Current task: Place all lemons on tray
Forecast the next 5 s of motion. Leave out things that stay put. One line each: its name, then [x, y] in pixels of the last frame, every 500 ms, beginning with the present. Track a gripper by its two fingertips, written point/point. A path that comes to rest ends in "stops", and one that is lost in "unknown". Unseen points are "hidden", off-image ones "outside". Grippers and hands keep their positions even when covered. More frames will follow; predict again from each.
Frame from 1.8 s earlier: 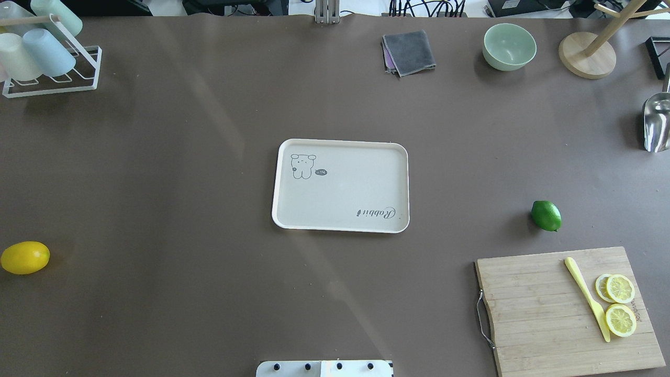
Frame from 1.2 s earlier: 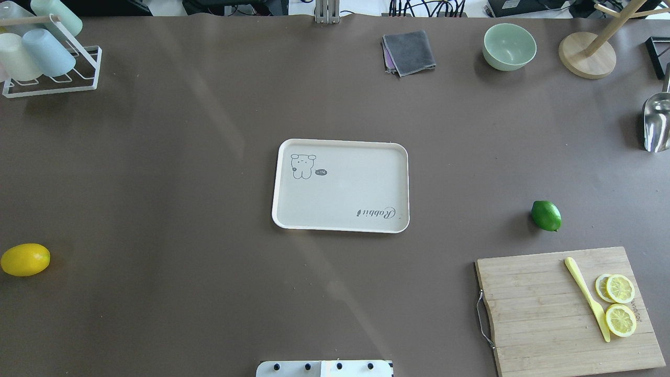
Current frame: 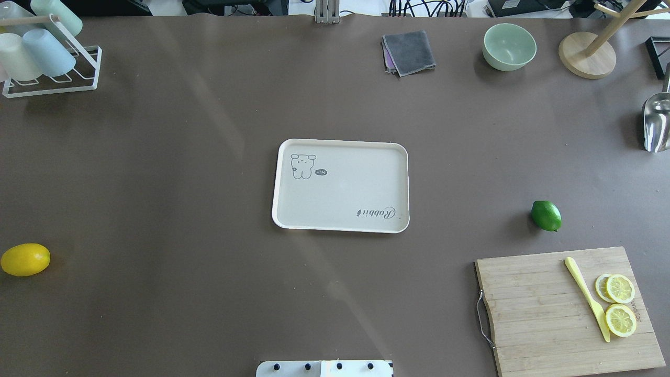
robot's right gripper: outside outside outside outside [668, 133]/outside [644, 142]/[664, 127] [601, 138]/[625, 126] [540, 159]/[568, 150] [532, 191]/[561, 183] [535, 208]/[565, 202] [536, 210]/[566, 205]

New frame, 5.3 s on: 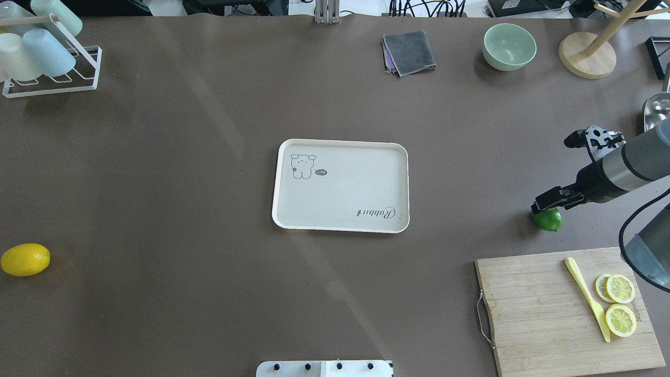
yellow lemon: [25, 260] [25, 260] [25, 260] [25, 260] [25, 260] [25, 260] [25, 258] [32, 255] [92, 226] [174, 171] [244, 156]
green lime: [545, 216] [537, 217] [521, 198] [505, 173] [493, 156] [478, 141] [467, 142] [455, 143] [431, 150] [412, 154] [397, 160]
robot's left gripper: outside outside outside outside/[2, 236] [4, 225]/[11, 258] [15, 233]/[20, 267] [21, 239]/[26, 272] [34, 250]/[37, 273] [88, 224]/[97, 236] [177, 157]/[196, 158] [256, 158]/[279, 160]
robot's right gripper: [533, 211]/[563, 206] [527, 214]/[545, 211] [511, 197]/[528, 196] [495, 168]/[513, 169] [478, 142]/[497, 145] [466, 132]/[486, 136] [451, 133]/[471, 136] [439, 135]/[459, 139] [419, 142]/[440, 146] [397, 147]/[418, 149] [384, 157]/[405, 159]

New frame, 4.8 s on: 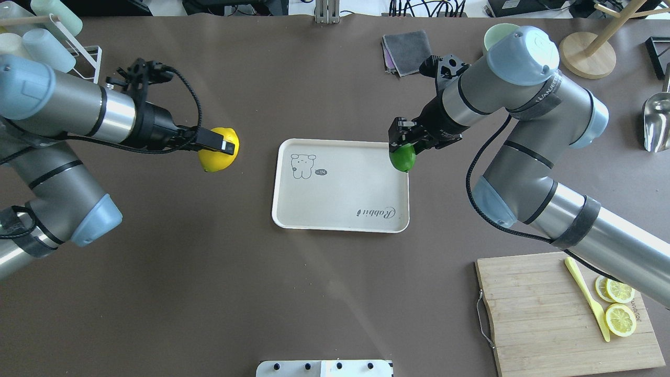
yellow lemon: [219, 150] [281, 164] [295, 172] [304, 180] [312, 186] stops
green lime: [402, 156] [390, 167] [384, 171] [379, 175] [375, 178] stops
robot's left gripper: [230, 152]/[252, 153] [278, 163]/[302, 166] [295, 165]/[319, 168] [300, 179]/[325, 183] [295, 177]/[328, 183] [263, 137]/[299, 142] [176, 97]/[212, 105] [64, 99]/[101, 106] outside outside outside
robot's right gripper: [388, 152]/[409, 154] [376, 163]/[397, 164] [367, 173]/[388, 173] [358, 168]/[392, 169] [365, 137]/[402, 141] [432, 107]/[467, 109] [533, 101]/[566, 96] [567, 107]/[601, 103] [623, 128]/[655, 119] outside outside

